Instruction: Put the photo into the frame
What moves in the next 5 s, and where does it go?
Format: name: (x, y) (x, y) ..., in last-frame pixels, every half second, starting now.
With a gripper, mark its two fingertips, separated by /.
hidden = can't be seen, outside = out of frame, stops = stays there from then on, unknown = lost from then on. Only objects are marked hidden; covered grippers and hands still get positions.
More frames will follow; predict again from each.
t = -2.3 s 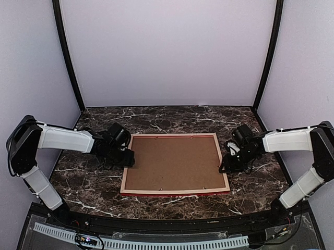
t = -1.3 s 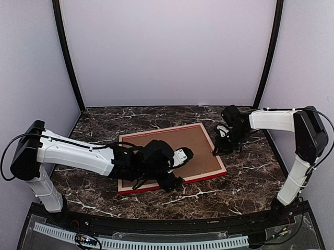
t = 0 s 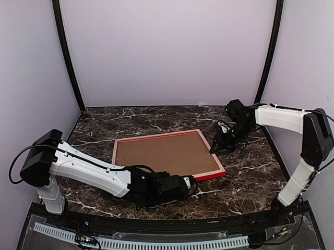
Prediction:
red picture frame with photo: (164, 155) (156, 147) (148, 138) (146, 133) (152, 134) (155, 133) (158, 137) (159, 137) (159, 135) (164, 130) (174, 123)
robot's left gripper: (166, 175)/(168, 183) (166, 159)/(168, 166) (161, 127)/(163, 133) (145, 112)/(147, 116) (156, 109)/(157, 114) (155, 109)/(156, 114) (156, 112)/(156, 116) (157, 113)/(157, 117) (157, 106)/(157, 115) (141, 72)/(148, 94) (123, 87)/(140, 102)
robot's right gripper: (210, 152)/(216, 154) (212, 120)/(221, 123) (219, 95)/(227, 99) (218, 90)/(228, 93) (208, 92)/(215, 84) (195, 102)/(201, 89) (191, 112)/(196, 98) (190, 117)/(193, 107) (191, 118)/(192, 112) (191, 113)/(193, 109) (202, 99)/(205, 99)

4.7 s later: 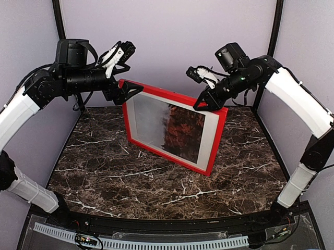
red picture frame with photo: (168, 128) (180, 118) (177, 127) (177, 135) (177, 141) (178, 145) stops
robot's left gripper: (129, 69)/(143, 89) (124, 110)/(142, 121) (130, 128)/(148, 135) (130, 129)/(148, 136) (128, 128)/(146, 135) (123, 128)/(142, 135) (106, 122)/(126, 125) (94, 125)/(113, 126) (86, 124)/(106, 124) (79, 124)/(99, 124) (78, 124)/(97, 124)
robot's right gripper: (195, 107)/(198, 105) (207, 101)/(210, 102) (208, 121)/(211, 124) (210, 141)/(212, 145) (210, 154)/(212, 159) (210, 161)/(214, 167) (216, 144)/(228, 150) (230, 130)/(250, 131) (242, 120)/(263, 121) (247, 121)/(268, 122) (246, 122)/(267, 122)

